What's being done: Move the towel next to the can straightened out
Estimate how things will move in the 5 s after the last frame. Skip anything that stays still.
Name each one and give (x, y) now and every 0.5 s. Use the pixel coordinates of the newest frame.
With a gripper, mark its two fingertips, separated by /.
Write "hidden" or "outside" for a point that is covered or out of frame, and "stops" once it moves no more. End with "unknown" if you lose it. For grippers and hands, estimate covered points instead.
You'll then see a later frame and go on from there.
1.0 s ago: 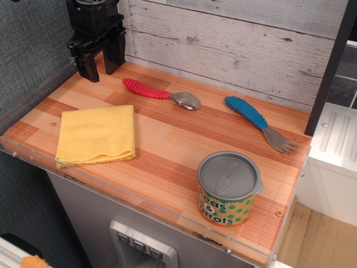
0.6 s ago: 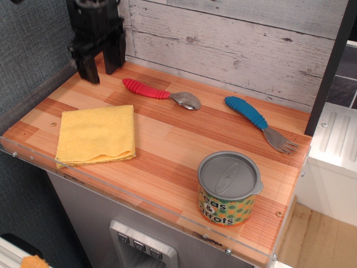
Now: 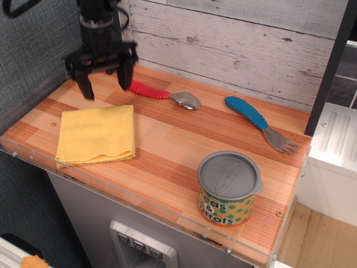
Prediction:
yellow folded towel: (96, 135) (96, 135) (96, 135) (101, 136) (109, 139) (124, 144) (145, 150) (153, 152) (155, 153) (153, 155) (153, 155)
black robot gripper: (91, 100)/(126, 89) (89, 119)/(109, 117) (90, 133)/(99, 132) (95, 140)/(101, 140) (105, 143)/(110, 144) (120, 149)/(125, 150) (139, 154)/(145, 156) (146, 156)/(152, 158) (148, 156)/(153, 158) (141, 149)/(156, 154) (134, 132)/(166, 142)

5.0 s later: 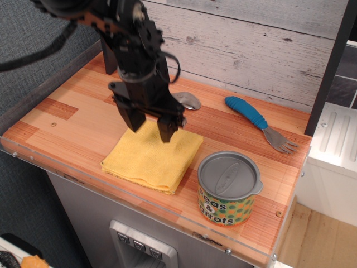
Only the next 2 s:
black robot gripper: (134, 132)/(166, 142) (127, 111)/(164, 123) (113, 103)/(151, 119) (57, 124)/(100, 132) (2, 145)/(48, 146)

